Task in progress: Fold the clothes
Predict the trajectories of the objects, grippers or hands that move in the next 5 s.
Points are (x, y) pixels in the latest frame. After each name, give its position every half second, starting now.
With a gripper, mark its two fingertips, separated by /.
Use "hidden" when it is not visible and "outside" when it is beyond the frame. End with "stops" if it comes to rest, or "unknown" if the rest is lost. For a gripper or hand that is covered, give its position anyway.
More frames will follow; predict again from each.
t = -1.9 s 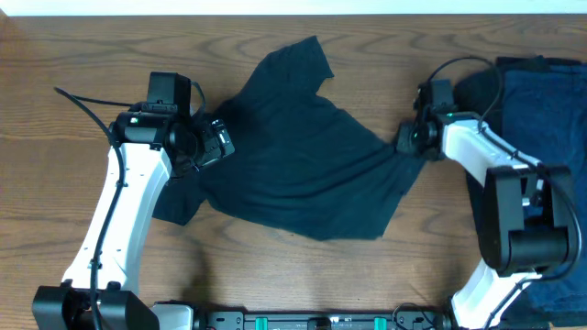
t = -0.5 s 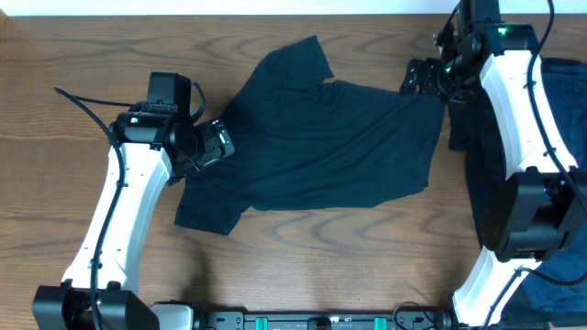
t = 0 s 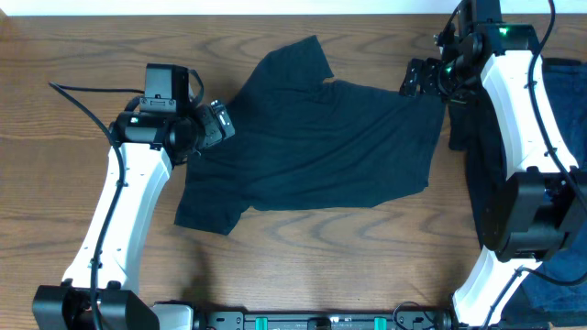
dark teal T-shirt: (303, 147) (303, 147) (303, 147) (303, 147) (301, 147) (291, 146) stops
robot's left gripper: (193, 135)/(231, 117) (203, 102)/(204, 101) (188, 122)/(189, 122) (201, 115)/(202, 115) (198, 123)/(198, 123) (174, 133)/(174, 133) (157, 117)/(175, 106) (162, 139)/(202, 118) stops
robot's right gripper: (402, 90)/(444, 100) (402, 90)/(444, 101) (402, 90)/(444, 101) (402, 90)/(444, 101) (402, 90)/(444, 101) (402, 90)/(444, 101) (402, 90)/(444, 101) (402, 90)/(444, 101) (401, 99)/(442, 110) (393, 173)/(415, 181) (368, 197)/(388, 208)

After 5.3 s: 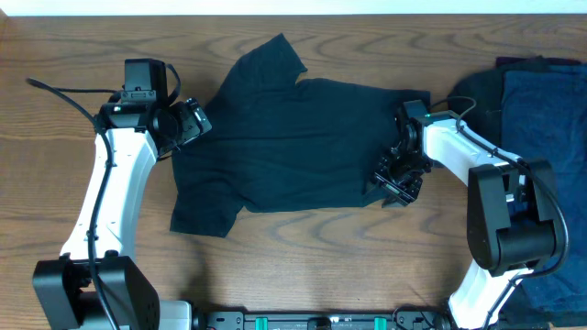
dark teal T-shirt: (291, 146) (293, 148) (300, 152) (300, 152) (300, 152) (300, 152) (300, 153) (301, 154) (297, 152) (290, 150) (288, 150)
robot's right gripper: (366, 193)/(382, 204) (379, 202)/(379, 202) (393, 184)/(398, 186) (397, 198)/(404, 201) (398, 203)/(408, 208) (398, 203)/(408, 208) (398, 201)/(403, 203) (405, 203)/(405, 203) (395, 171)/(395, 171) (373, 142)/(375, 142) (366, 131)/(381, 135)

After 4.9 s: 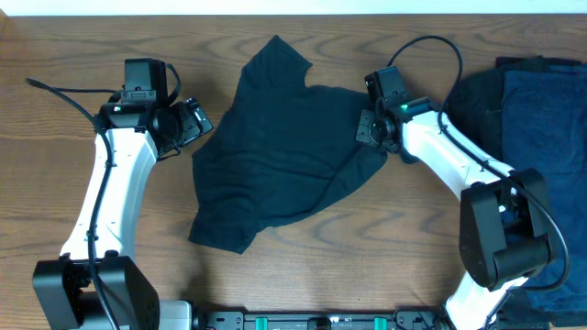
robot's right gripper: (365, 133)/(377, 136) (383, 120)/(408, 127) (394, 153)/(408, 159) (378, 162)/(395, 168) (387, 176)/(391, 178) (391, 178)/(399, 181) (390, 184)/(404, 189) (383, 193)/(383, 193) (385, 182)/(385, 182) (366, 166)/(376, 168) (387, 159)/(395, 161)

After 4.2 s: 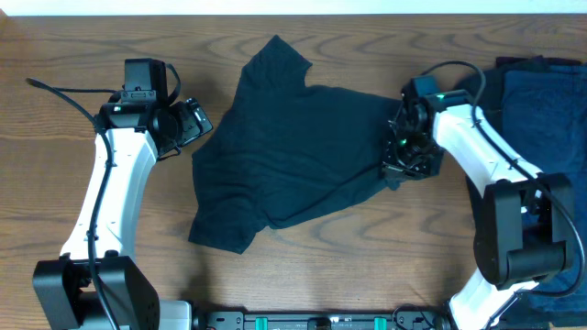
robot's right gripper: (380, 175)/(384, 176) (368, 167)/(373, 168) (404, 163)/(411, 165) (402, 183)/(411, 187) (395, 181)/(407, 185) (390, 181)/(409, 187) (388, 191)/(400, 196) (389, 192)/(396, 195) (391, 198)/(397, 200) (394, 187)/(394, 187) (387, 180)/(387, 180)

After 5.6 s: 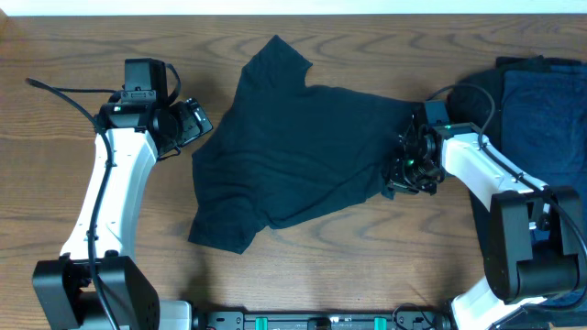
dark teal T-shirt: (298, 153) (298, 153) (298, 153) (299, 154) (300, 154) (300, 154) (300, 154) (302, 155) (308, 159) stops
robot's right gripper: (391, 187)/(391, 187) (387, 189)/(387, 189) (380, 194)/(380, 194) (388, 199)/(388, 199) (397, 201)/(397, 201) (393, 190)/(393, 190) (384, 191)/(384, 191) (385, 200)/(385, 200) (421, 238)/(421, 238) (430, 237)/(430, 237) (453, 165)/(487, 182)

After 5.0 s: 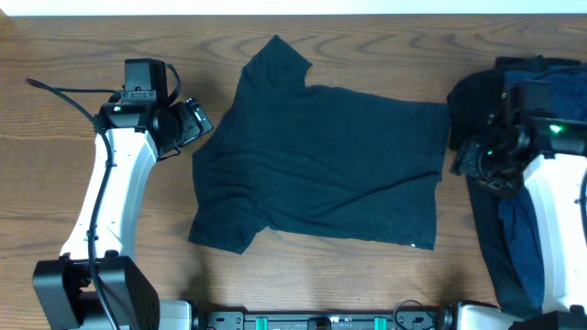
robot's left gripper: (162, 140)/(202, 118) (162, 140)/(202, 118) (162, 140)/(202, 118) (162, 140)/(202, 118) (160, 116)/(200, 94) (178, 117)/(179, 117) (198, 145)/(198, 145) (204, 150)/(205, 149) (196, 168)/(197, 167) (195, 132)/(196, 132) (198, 114)/(206, 111)

